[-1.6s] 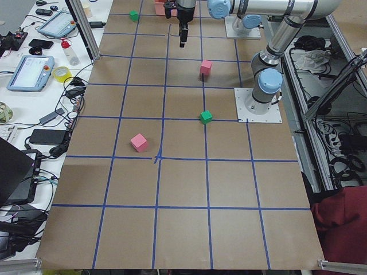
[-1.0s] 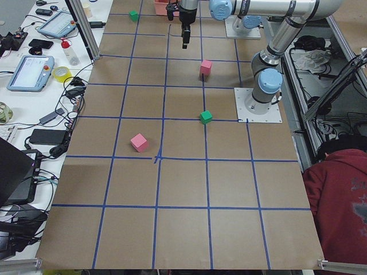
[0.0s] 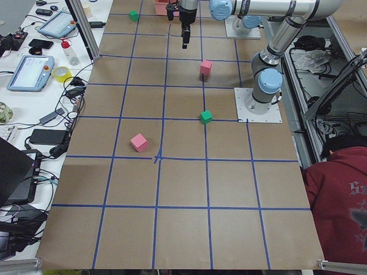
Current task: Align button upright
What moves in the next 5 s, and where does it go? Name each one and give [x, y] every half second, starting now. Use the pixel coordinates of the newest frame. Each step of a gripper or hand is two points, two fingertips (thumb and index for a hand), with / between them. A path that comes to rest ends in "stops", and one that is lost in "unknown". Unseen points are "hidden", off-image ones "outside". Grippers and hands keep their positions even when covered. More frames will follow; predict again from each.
robot's right gripper: outside outside outside outside outside outside outside outside outside outside [175, 4]/outside

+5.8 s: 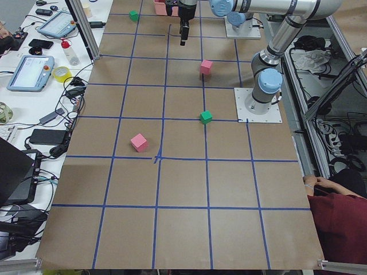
black push button with yellow cap: hidden hidden hidden hidden hidden hidden [159, 6] [158, 20] [157, 36] [156, 49] [157, 53]
hand on the left: [316, 178]/[310, 175] [320, 184]/[314, 180] [324, 189]/[319, 185] [328, 195]/[323, 190] [328, 195]/[322, 190] [327, 195]/[321, 190] [326, 195]/[320, 190] [326, 196]/[321, 191] [327, 196]/[321, 193] stops
hand on the right: [317, 183]/[313, 179] [321, 188]/[317, 183] [325, 193]/[321, 188] [329, 198]/[326, 192] [329, 197]/[325, 192] [328, 197]/[325, 192] [327, 196]/[324, 192] [327, 196]/[323, 193] [327, 196]/[322, 194] stops
robot's right gripper: [177, 10]/[180, 4] [178, 11]/[180, 6] [178, 7]/[179, 5] [177, 0]/outside outside outside [164, 12]/[164, 9] [161, 32]/[161, 30] [161, 45]/[160, 43] [161, 53]/[161, 50] [162, 58]/[162, 55]

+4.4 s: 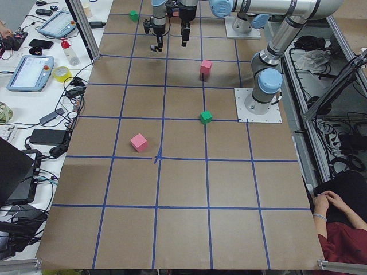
black push button with yellow cap: [156, 48] [157, 52] [157, 56] [158, 58] stops
robot's left gripper: [184, 47]/[183, 36] [184, 47]/[183, 36] [184, 47]/[183, 36] [185, 48]/[184, 37] [185, 48]/[184, 38] [185, 49]/[185, 38] [183, 51]/[182, 41] [178, 55]/[178, 45] [176, 62]/[176, 51] [173, 66]/[172, 56] [173, 66]/[169, 55]
robot's right gripper: [161, 51]/[161, 48] [162, 57]/[161, 54] [163, 61]/[163, 58] [163, 61]/[163, 59] [163, 61]/[163, 58] [161, 57]/[161, 52] [160, 50]/[159, 42] [158, 30]/[158, 22] [164, 13]/[165, 6] [169, 12]/[169, 4] [171, 10]/[171, 3]

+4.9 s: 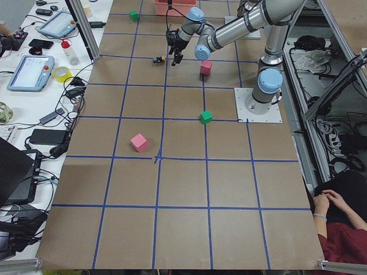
hand on the left: [327, 196]/[322, 193] [332, 197]/[327, 194] [335, 198]/[331, 195] [334, 197]/[330, 193] stops
hand on the right: [327, 195]/[322, 191] [331, 197]/[326, 193] stops
robot's left gripper: [173, 66]/[170, 55] [170, 65]/[166, 55] [164, 62]/[160, 52] [161, 62]/[158, 53] [161, 63]/[158, 55] [160, 63]/[158, 56] [159, 62]/[158, 56] [158, 60]/[157, 57] [157, 57]/[157, 57] [158, 58]/[158, 58] [158, 60]/[157, 55]
robot's right gripper: [171, 10]/[171, 3] [172, 10]/[172, 3] [173, 5]/outside [175, 3]/outside [175, 4]/outside [174, 3]/outside outside outside outside outside outside

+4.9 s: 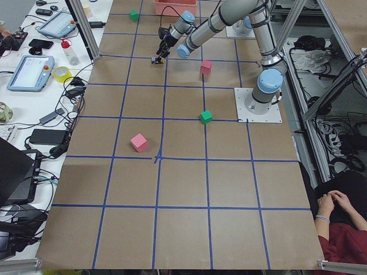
black push button with yellow cap: [157, 61] [157, 61] [157, 60] [157, 60] [157, 59] [157, 58] [158, 55] [163, 55] [167, 56] stops
robot's left gripper: [158, 60]/[157, 55] [159, 61]/[158, 56] [161, 64]/[160, 59] [161, 64]/[161, 59] [161, 63]/[161, 60] [158, 58]/[158, 55] [161, 57]/[161, 53] [169, 55]/[168, 51] [173, 55]/[170, 52] [171, 54]/[168, 50] [170, 55]/[164, 46]

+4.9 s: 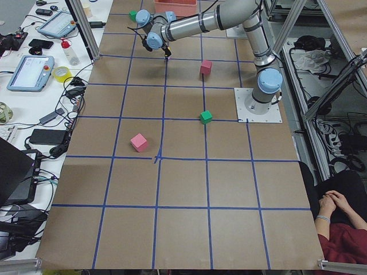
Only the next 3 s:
robot's left gripper: [171, 55]/[164, 46] [170, 49]/[165, 39] [174, 40]/[174, 28] [180, 33]/[179, 21] [176, 34]/[176, 22] stops

